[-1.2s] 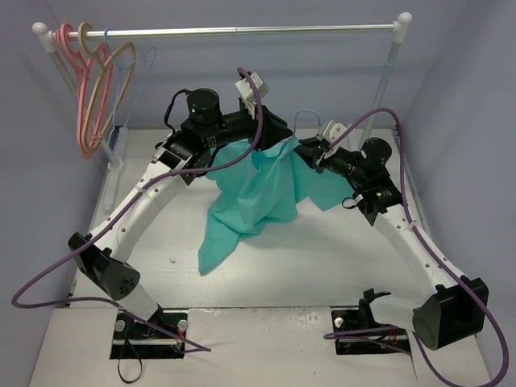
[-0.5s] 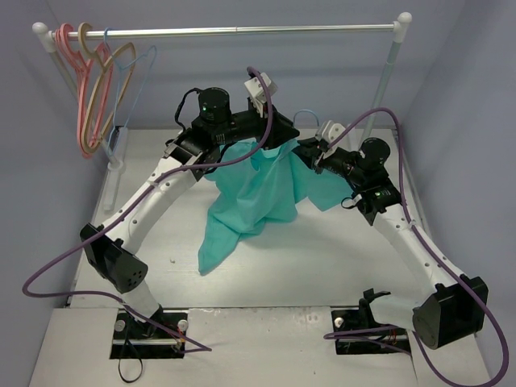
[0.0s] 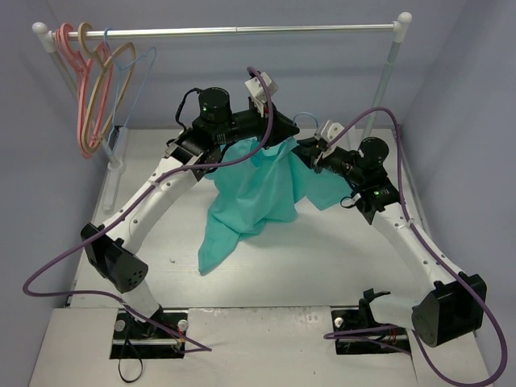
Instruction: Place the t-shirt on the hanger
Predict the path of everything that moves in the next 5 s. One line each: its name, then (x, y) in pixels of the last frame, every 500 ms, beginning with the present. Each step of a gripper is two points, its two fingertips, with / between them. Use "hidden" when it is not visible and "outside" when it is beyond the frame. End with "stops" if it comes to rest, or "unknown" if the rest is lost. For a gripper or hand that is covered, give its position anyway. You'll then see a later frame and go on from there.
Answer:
teal t-shirt: (264, 190) (264, 191) (264, 191) (265, 193) (257, 184) (233, 171) (213, 168) (193, 164) (179, 152) stops
light blue wire hanger: (289, 149) (288, 148) (283, 152) (281, 150) (265, 136) (235, 113) (205, 100) (176, 86) (159, 74) (154, 75) (157, 82)
robot's left gripper: (297, 127)/(299, 129) (297, 126)/(299, 128) (293, 131)/(294, 132) (287, 126)/(288, 128) (270, 116)/(271, 117) (218, 43)/(221, 45) (227, 67)/(229, 69) (179, 48)/(182, 48) (156, 44)/(158, 44) (145, 43)/(148, 43) (143, 61)/(166, 59)
robot's right gripper: (289, 145)/(291, 142) (289, 146)/(291, 142) (297, 148)/(301, 142) (308, 158)/(313, 151) (312, 159)/(323, 146) (317, 147)/(334, 129) (317, 147)/(334, 130) (317, 151)/(332, 137) (320, 162)/(335, 147) (319, 166)/(334, 151) (319, 167)/(335, 151)

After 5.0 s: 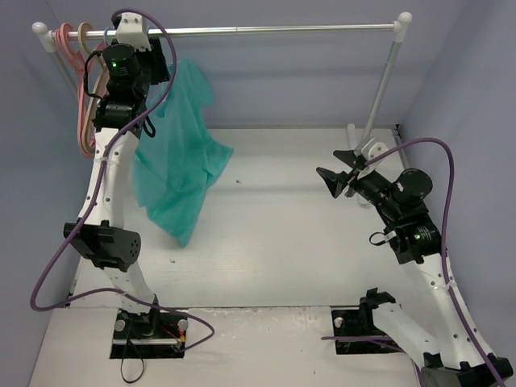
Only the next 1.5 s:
robot's left gripper: (146, 59)/(162, 58) (108, 83)/(143, 81) (86, 210)/(122, 205) (88, 237)/(123, 231)
robot's right gripper: (319, 167)/(335, 151) (337, 168)/(371, 153) (365, 194)/(407, 186) (373, 208)/(415, 204)

